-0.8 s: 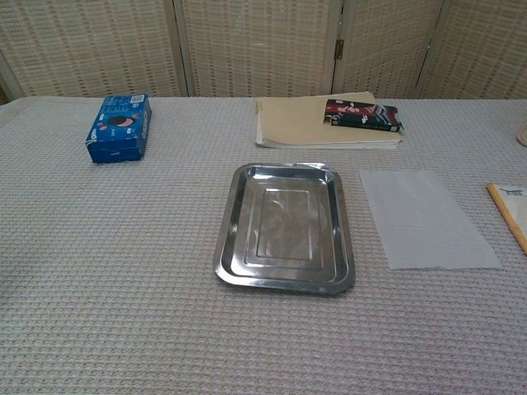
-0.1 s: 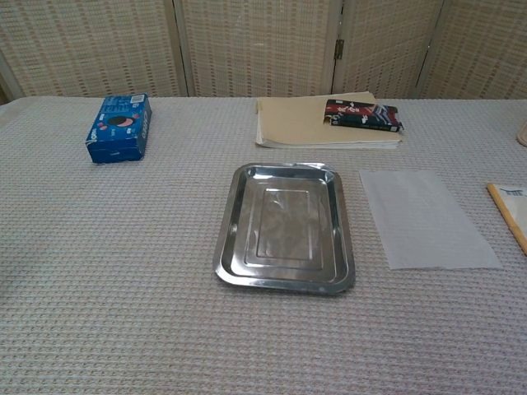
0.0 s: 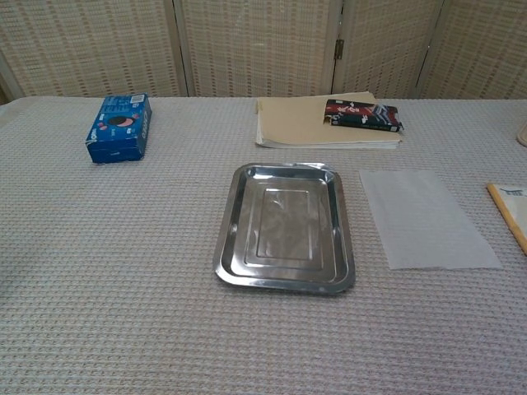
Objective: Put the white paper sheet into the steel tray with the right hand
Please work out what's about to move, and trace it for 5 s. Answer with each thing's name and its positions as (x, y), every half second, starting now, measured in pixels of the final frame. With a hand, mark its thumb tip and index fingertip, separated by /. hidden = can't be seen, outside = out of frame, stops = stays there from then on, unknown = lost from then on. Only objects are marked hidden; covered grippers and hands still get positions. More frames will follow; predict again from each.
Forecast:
white paper sheet: (421, 219) (421, 219) (421, 219) (423, 212) (438, 222) (428, 174) (339, 147) (307, 184) (296, 202) (297, 212) (292, 218)
five-fingered robot hand: outside (513, 285)/(464, 232) (478, 275)/(437, 235) (459, 263)/(433, 225) (473, 266)/(464, 251) (458, 191)/(457, 178) (372, 179)/(373, 164) (331, 213)/(330, 199) (314, 233)/(315, 201) (311, 248)/(296, 186) (301, 260)/(271, 189)

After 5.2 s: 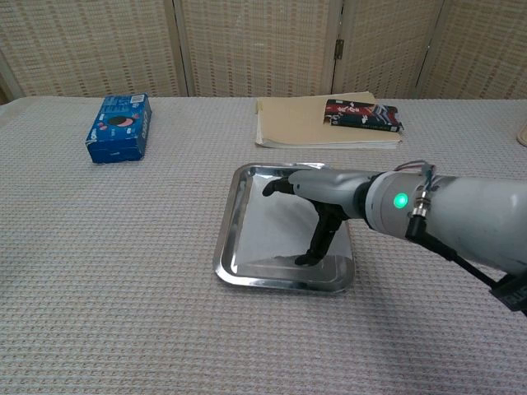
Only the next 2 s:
five-fingered robot hand: (295, 263)/(263, 194) (291, 264)/(257, 200) (304, 242)/(270, 178) (380, 195)/(338, 105) outside

